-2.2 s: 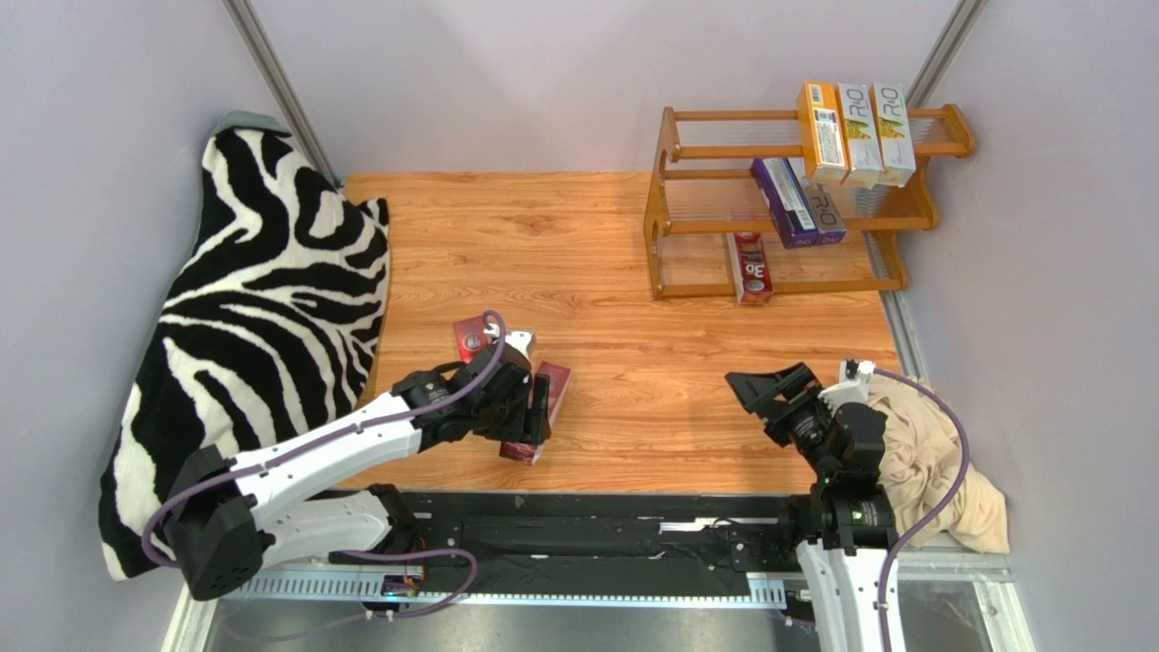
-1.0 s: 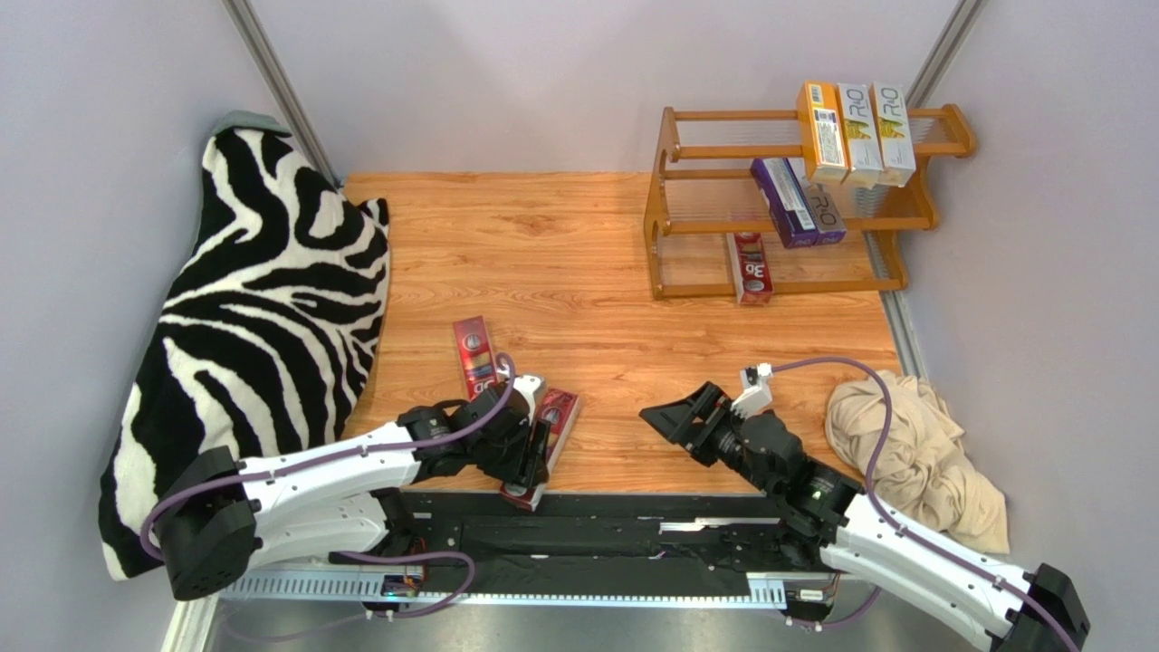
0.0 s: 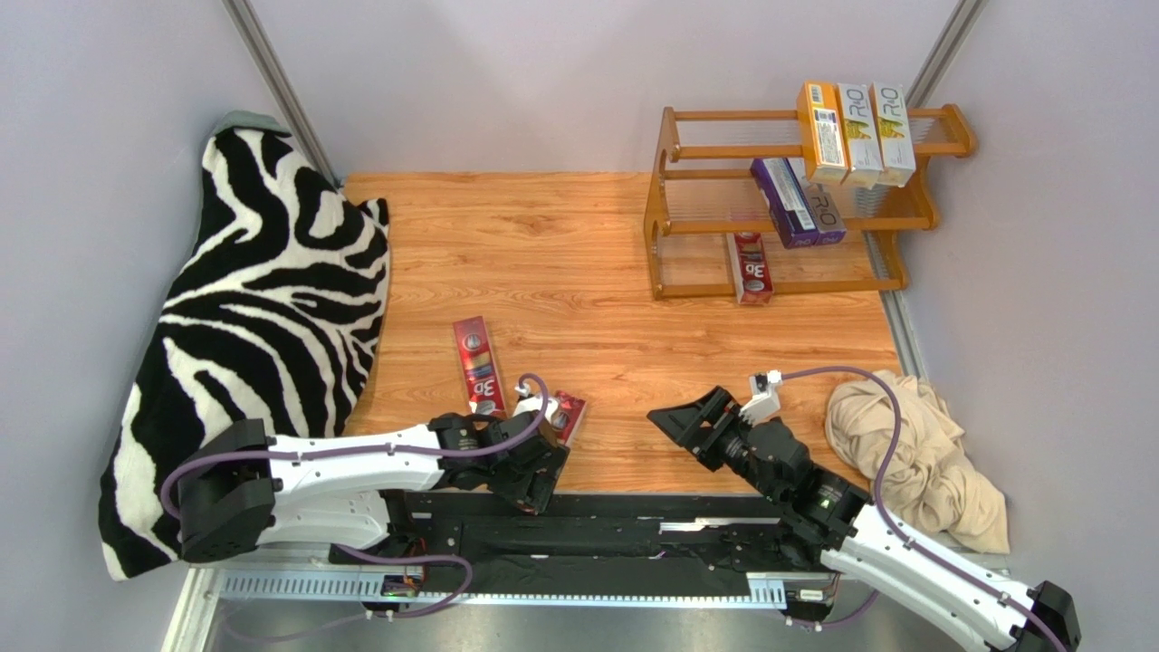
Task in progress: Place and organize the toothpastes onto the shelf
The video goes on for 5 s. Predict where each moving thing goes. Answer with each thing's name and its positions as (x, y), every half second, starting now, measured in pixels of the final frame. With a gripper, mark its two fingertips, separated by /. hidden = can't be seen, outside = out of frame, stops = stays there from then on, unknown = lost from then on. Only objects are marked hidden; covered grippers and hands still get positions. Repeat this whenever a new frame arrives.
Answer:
red toothpaste box: (549, 451) (551, 449) (564, 442) (585, 433) (595, 427) (611, 428) (621, 437) (613, 451) (606, 462) (609, 423) (619, 356)
robot's left gripper: (506, 478)/(548, 497) (515, 479)/(544, 493) (524, 472)/(552, 489) (547, 471)/(574, 491) (552, 464)/(579, 484) (567, 419)/(600, 455) (573, 415)/(593, 456) (607, 446)/(614, 482) (614, 460)/(616, 474) (614, 412)/(620, 422) (614, 325)/(620, 327)
robot's right gripper: (651, 416)/(674, 433) (653, 417)/(675, 436) (624, 426)/(649, 440) (591, 427)/(610, 436) (603, 421)/(610, 426) (627, 413)/(636, 414) (630, 423)/(638, 416) (613, 445)/(619, 433) (611, 452)/(617, 437) (661, 418)/(676, 389) (655, 413)/(666, 399)

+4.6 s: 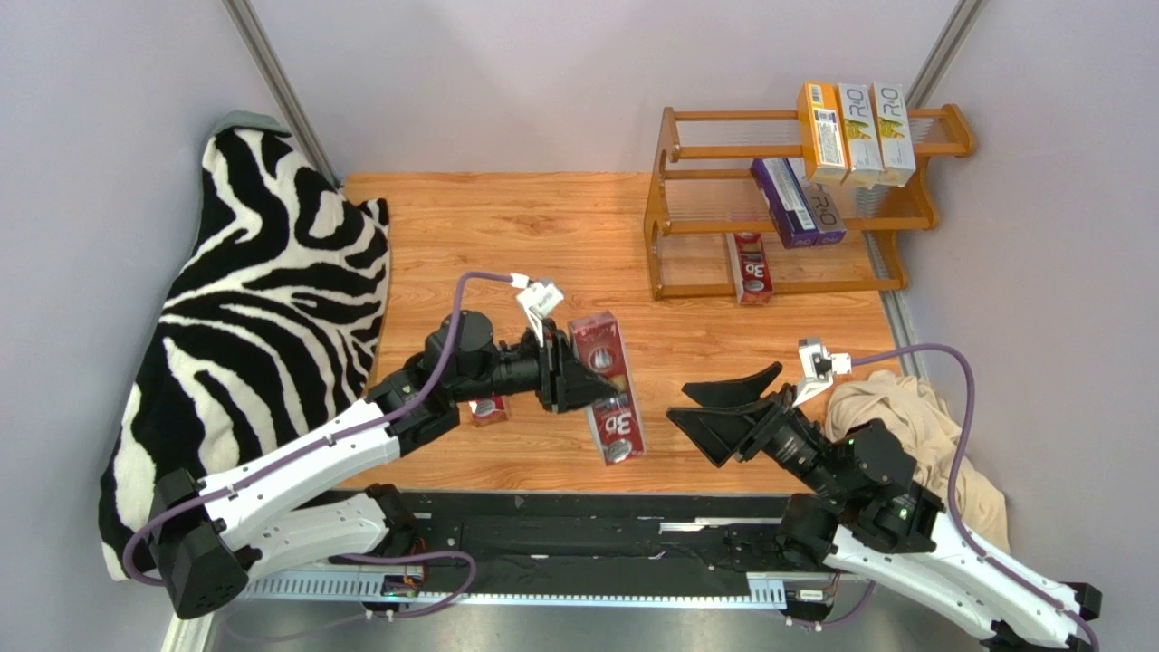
red toothpaste box: (607, 388) (625, 344) (635, 323) (640, 323) (640, 331) (637, 343) (641, 353) (654, 363) (641, 348) (653, 323) (693, 316)
robot's left gripper: (611, 381)/(618, 388) (623, 320)/(628, 322) (638, 315)/(641, 316) (645, 319)/(646, 320) (647, 326)/(649, 329) (618, 357)/(633, 369) (574, 387)/(597, 407) (564, 391)/(589, 412) stops
robot's right gripper: (670, 412)/(684, 389) (657, 408)/(665, 393) (663, 395)/(665, 384) (656, 389)/(658, 382) (670, 390)/(670, 384) (675, 389)/(675, 386) (680, 386)/(685, 389) (692, 387)/(699, 394) (658, 366)/(667, 374) (698, 317)/(697, 328) (744, 321)/(740, 332)

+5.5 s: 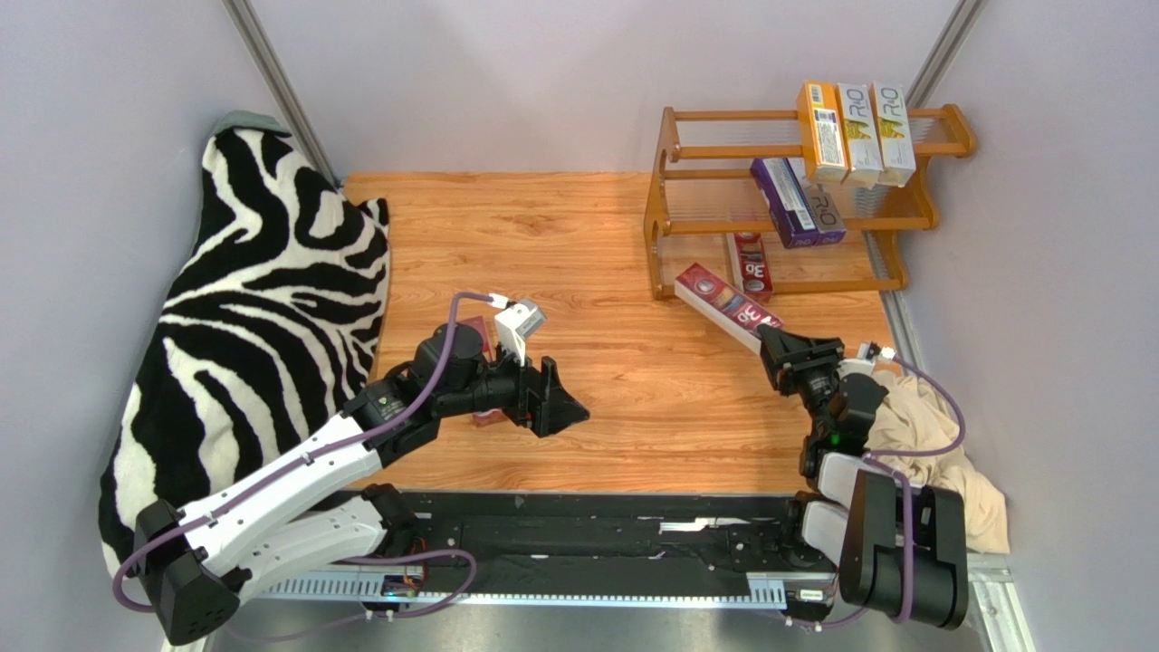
red toothpaste box: (728, 308) (750, 317) (751, 296) (763, 280) (781, 286) (800, 292) (820, 286) (824, 279) (806, 279) (797, 274) (786, 268)
robot's right gripper: (764, 322)/(762, 334) (780, 328)/(777, 341) (776, 318)/(772, 331) (797, 293)/(793, 305) (819, 300)/(815, 313) (838, 310)/(832, 323) (854, 303)/(847, 316) (856, 302)/(848, 315) (836, 295)/(830, 308) (818, 286)/(812, 299) (793, 286)/(789, 298)

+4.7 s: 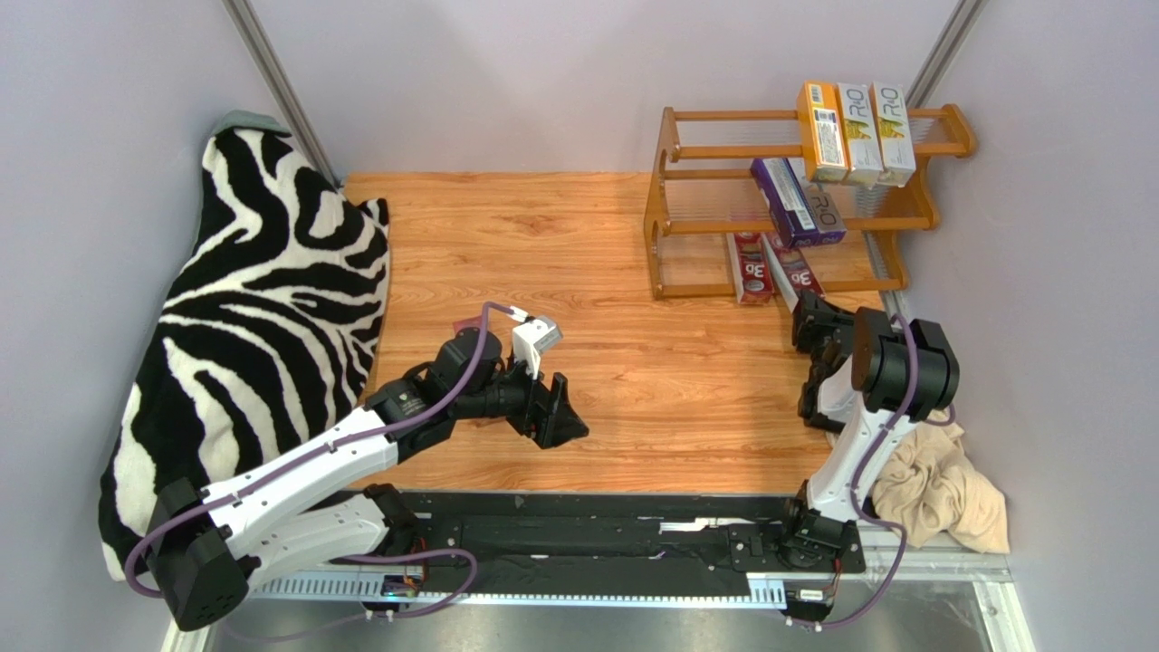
red toothpaste box: (480, 369) (480, 369) (480, 369) (480, 369) (480, 369) (480, 369) (480, 369) (480, 369) (484, 369) (502, 368) (526, 363)
robot's left gripper: (560, 406)/(587, 429) (561, 408)/(587, 432) (559, 408)/(585, 432) (549, 399)/(579, 423) (513, 378)/(554, 390) (464, 379)/(513, 376) (443, 382)/(491, 372) (463, 362)/(506, 354) (472, 364)/(501, 360) (486, 371)/(515, 366) (520, 360)/(545, 351)
robot's right gripper: (808, 288)/(803, 301) (790, 282)/(786, 295) (787, 273)/(777, 301) (781, 290)/(773, 322) (772, 316)/(770, 348) (788, 311)/(805, 337) (788, 348)/(817, 380) (785, 353)/(815, 384) (763, 363)/(792, 392) (668, 378)/(704, 390) (565, 385)/(604, 383)

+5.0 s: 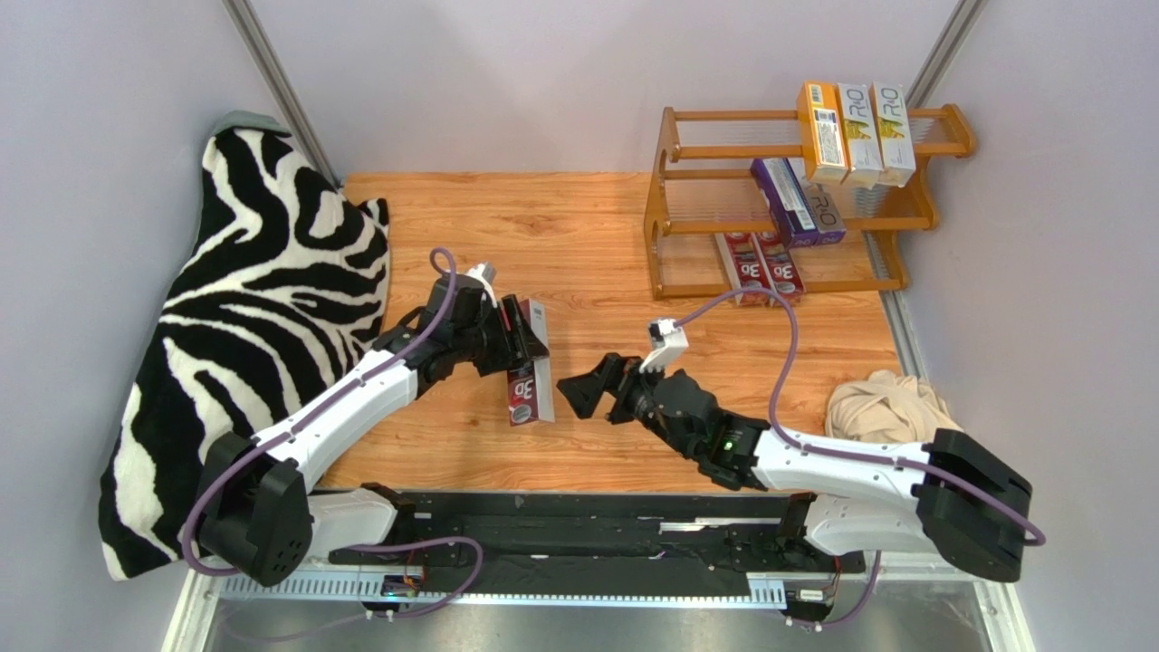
red toothpaste box: (529, 362) (531, 355) (531, 348) (543, 356) (575, 350) (580, 363) (576, 369) (576, 371) (573, 355) (576, 338) (579, 333)
robot's left gripper: (520, 360)/(546, 351) (523, 354)/(548, 345) (523, 345)/(548, 336) (506, 339)/(546, 330) (519, 338)/(543, 337) (552, 330)/(553, 343) (575, 351)/(573, 362) (581, 357)/(580, 364) (579, 341)/(576, 346) (576, 321)/(573, 322) (582, 323)/(578, 323)
robot's right gripper: (561, 382)/(599, 380) (518, 379)/(556, 375) (529, 385)/(543, 384) (549, 396)/(564, 395) (593, 379)/(605, 378) (593, 404)/(600, 398) (591, 409)/(598, 403) (589, 410)/(595, 405) (610, 397)/(626, 386) (631, 404)/(638, 388) (613, 384)/(625, 373)

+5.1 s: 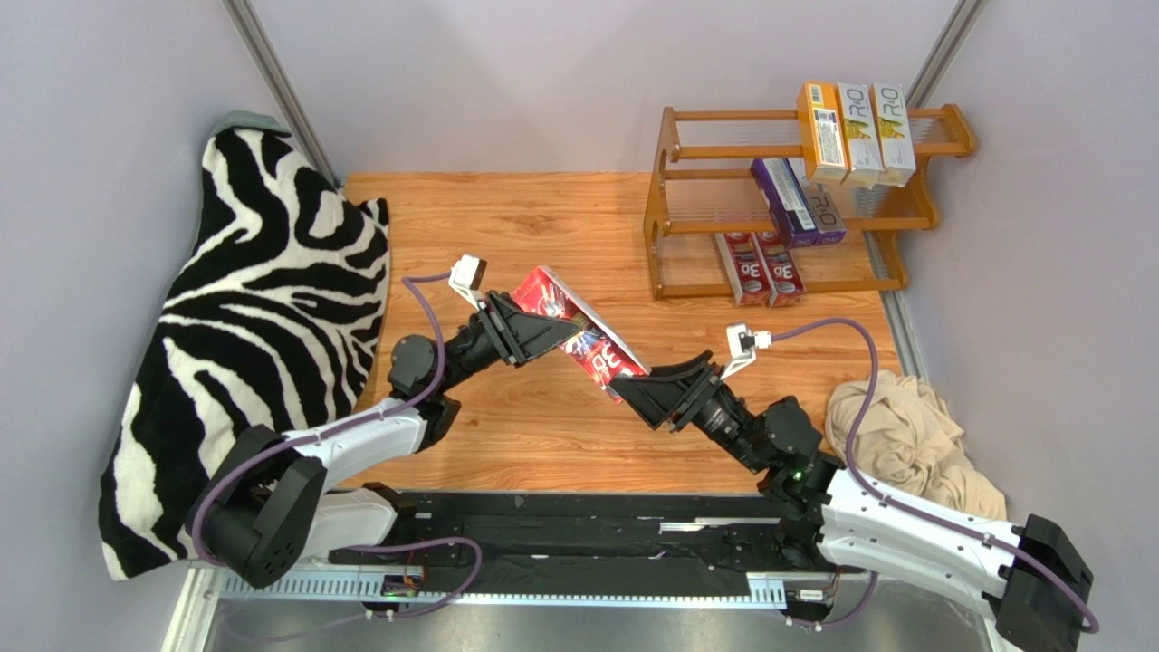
red toothpaste box: (579, 333) (579, 335) (574, 334) (561, 335) (557, 325) (621, 320) (657, 323) (696, 301) (708, 298) (704, 285) (705, 273)
robot's left gripper: (582, 323)/(578, 323) (581, 323)/(577, 324) (553, 349)/(564, 352) (500, 378)/(522, 386) (488, 384)/(513, 393) (490, 390)/(515, 399) stops
robot's right gripper: (613, 380)/(622, 372) (613, 377)/(618, 372) (602, 372)/(609, 371) (564, 354)/(575, 358) (574, 338)/(580, 348) (631, 332)/(636, 343) (669, 344)/(674, 354) (702, 323)/(705, 334) (712, 326)/(714, 339) (707, 304)/(707, 317) (711, 285)/(709, 299)

